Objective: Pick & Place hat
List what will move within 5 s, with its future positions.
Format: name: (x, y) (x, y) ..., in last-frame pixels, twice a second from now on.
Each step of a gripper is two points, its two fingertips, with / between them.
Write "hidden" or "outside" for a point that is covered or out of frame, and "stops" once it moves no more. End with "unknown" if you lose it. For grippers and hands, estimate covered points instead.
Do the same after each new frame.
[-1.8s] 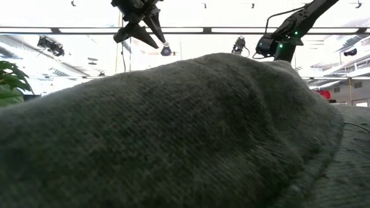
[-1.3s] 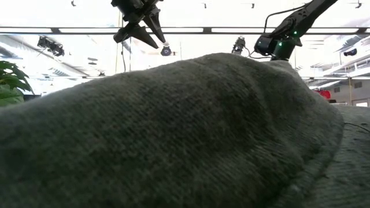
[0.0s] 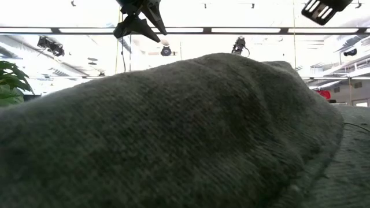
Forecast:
dark olive cap: hidden hidden hidden hidden hidden (313, 36) (301, 51) (290, 64) hidden hidden hidden
robot's right gripper: outside outside outside outside outside (310, 20)/(310, 21) (265, 36)/(266, 36) (272, 62)/(273, 62) (265, 92)/(265, 92) (265, 108)/(267, 108) (258, 104)/(266, 105)

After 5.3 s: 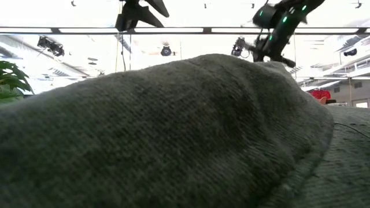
grey-green cap with stitched brim: (188, 139) (188, 139) (188, 139) (188, 139) (188, 139) (173, 129) (161, 130) (153, 133) (156, 131) (167, 131) (183, 142)
robot's left gripper: (162, 27)/(167, 17) (152, 6)/outside (137, 8)/outside (134, 16)/outside (126, 7)/outside outside outside outside (66, 86)/(102, 66) (127, 98)/(157, 80) (171, 103)/(185, 93)
robot's right gripper: (252, 77)/(259, 79) (245, 31)/(248, 40) outside/(271, 7) (369, 0)/(357, 41) outside (335, 54)/(337, 99) (257, 78)/(264, 97) (287, 73)/(291, 100) (289, 52)/(290, 110) (300, 25)/(282, 95) (298, 12)/(270, 85)

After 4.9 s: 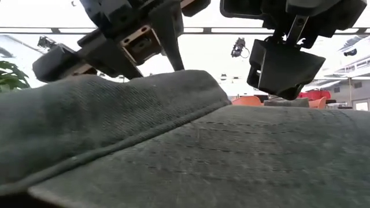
grey-green cap with stitched brim: (179, 142) (194, 142) (277, 35) (270, 37) (262, 39) (257, 44) (257, 51) (257, 53) (265, 79) (279, 97) (281, 98)
dark olive cap: (286, 107) (286, 107) (286, 107) (286, 107) (286, 107) (286, 107) (286, 107) (286, 107) (286, 107) (293, 109) (294, 109)
robot's left gripper: (164, 104)/(186, 89) (186, 91)/(186, 91) outside outside (247, 9)/(247, 9) (248, 10)/(249, 9) (238, 26)/(247, 15) outside outside outside outside
robot's right gripper: (298, 12)/(270, 85) outside/(261, 43) outside outside (282, 7)/(259, 27) (264, 20)/(259, 25) (254, 47)/(254, 47) (253, 43)/(253, 43) (268, 67)/(268, 67) (276, 103)/(276, 103) (269, 91)/(273, 89)

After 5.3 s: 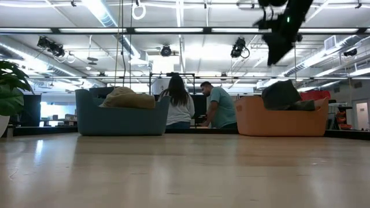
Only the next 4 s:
robot's left gripper: outside outside (120, 8)/outside (107, 28)/(107, 15) (97, 40)/(96, 28) (97, 46)/(96, 34) (99, 53)/(98, 41) (98, 53)/(92, 43) (98, 51)/(92, 44)
robot's right gripper: (269, 67)/(274, 65) outside/(274, 0) outside outside outside/(305, 3) (301, 5)/(294, 15) (298, 15)/(291, 24) (294, 26)/(288, 36) (292, 35)/(287, 42)

